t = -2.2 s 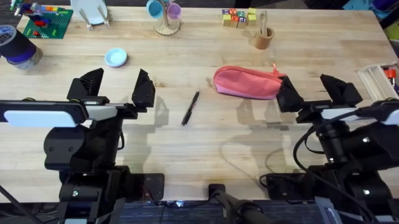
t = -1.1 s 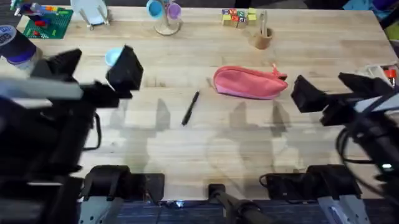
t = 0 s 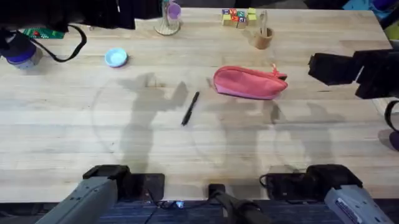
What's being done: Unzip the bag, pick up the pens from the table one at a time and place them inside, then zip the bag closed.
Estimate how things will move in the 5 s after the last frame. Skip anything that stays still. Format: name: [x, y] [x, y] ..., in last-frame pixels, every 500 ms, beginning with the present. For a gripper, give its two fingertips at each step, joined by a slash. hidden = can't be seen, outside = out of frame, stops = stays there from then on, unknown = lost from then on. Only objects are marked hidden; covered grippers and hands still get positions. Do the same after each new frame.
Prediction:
robot's left gripper: outside/[155, 2] outside/[183, 29] [182, 5]/[196, 53] [186, 11]/[197, 52] [205, 32]/[210, 66] [219, 51]/[220, 79] [227, 56]/[226, 82] [229, 62]/[228, 80] [230, 71]/[230, 71] [231, 68]/[231, 69] [231, 67]/[231, 67]
robot's right gripper: [315, 57]/[358, 55] [315, 57]/[358, 55] [315, 57]/[358, 55] [315, 57]/[358, 55] [315, 57]/[358, 55] [315, 57]/[358, 55] [315, 57]/[358, 55] [315, 57]/[358, 55] [314, 57]/[357, 55] [302, 56]/[339, 55] [294, 35]/[328, 44]

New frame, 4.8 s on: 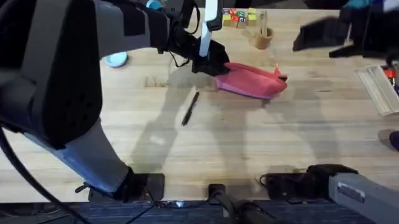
robot's right gripper: [297, 46]/[331, 51] [290, 35]/[323, 44] [290, 37]/[323, 48] [292, 31]/[326, 42] [282, 50]/[313, 59] [271, 55]/[299, 64] [259, 66]/[285, 73] [267, 68]/[275, 70] [270, 69]/[270, 69] [268, 67]/[268, 67] [251, 54]/[251, 54]

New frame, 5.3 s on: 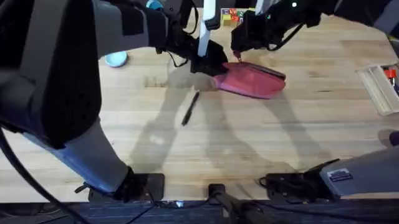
robot's left gripper: [229, 67]/[229, 67] [228, 67]/[228, 67] [228, 67]/[228, 67] [228, 67]/[228, 67] [229, 54]/[229, 79] [225, 50]/[226, 76] [202, 30]/[209, 56] [195, 27]/[203, 52] stops
robot's right gripper: [235, 46]/[236, 46] [224, 47]/[224, 47] [221, 61]/[246, 60] [236, 48]/[266, 37] [240, 53]/[264, 29] [248, 67]/[268, 39] [265, 60]/[283, 25] [274, 45]/[277, 36] [264, 51]/[264, 51] [252, 65]/[252, 65] [247, 65]/[247, 65]

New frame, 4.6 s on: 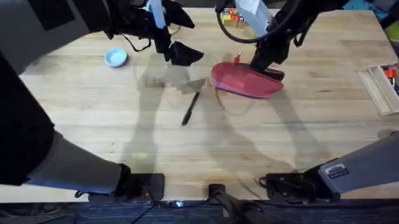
robot's left gripper: [195, 27]/[203, 52] [195, 27]/[203, 52] [195, 27]/[203, 52] [195, 27]/[203, 52] [195, 26]/[203, 52] [195, 26]/[203, 52] [190, 23]/[201, 49] [178, 47]/[192, 72] [178, 69]/[203, 86] [186, 81]/[212, 98] [182, 90]/[211, 98]
robot's right gripper: [251, 67]/[251, 67] [247, 67]/[247, 67] [242, 72]/[242, 72] [239, 84]/[245, 65] [239, 86]/[245, 66] [243, 76]/[252, 53] [249, 60]/[270, 37] [272, 40]/[308, 26] [302, 21]/[346, 18] [308, 18]/[352, 17] [309, 12]/[353, 11]

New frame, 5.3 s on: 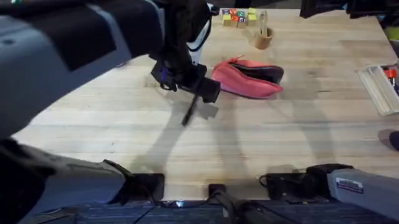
black pen: [190, 108] [190, 108] [190, 108] [188, 99] [196, 71] [213, 47] [236, 52] [260, 57] [269, 66] [262, 72] [256, 76]
robot's left gripper: [178, 89]/[205, 98] [179, 93]/[204, 102] [186, 95]/[196, 98] [192, 96]/[192, 96] [203, 59]/[203, 59] [221, 26]/[221, 26] [257, 35]/[257, 35] [288, 46]/[288, 46] [284, 64]/[284, 64] [266, 72]/[266, 72] [253, 69]/[255, 80]
robot's right gripper: [309, 11]/[353, 11] [309, 9]/[354, 8] [310, 6]/[354, 5] [310, 5]/[354, 4] outside [341, 13]/[396, 13] [358, 39]/outside [343, 71]/[393, 55] [344, 72]/[395, 55] [345, 70]/[395, 53] [346, 68]/[396, 50]

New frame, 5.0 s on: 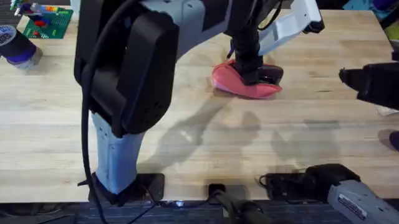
robot's left gripper: [253, 69]/[255, 80] [250, 62]/[254, 87] [235, 37]/[242, 63] [213, 27]/[224, 50] [191, 21]/[199, 41] [193, 37]/[194, 60] stops
robot's right gripper: [346, 68]/[396, 50] [345, 68]/[397, 50] [346, 66]/[397, 48] [347, 63]/[398, 44] [347, 63]/outside [348, 59]/outside [353, 42]/outside [347, 15]/[394, 11] [296, 9]/[327, 29] [263, 11]/[291, 31] [255, 13]/[282, 33]

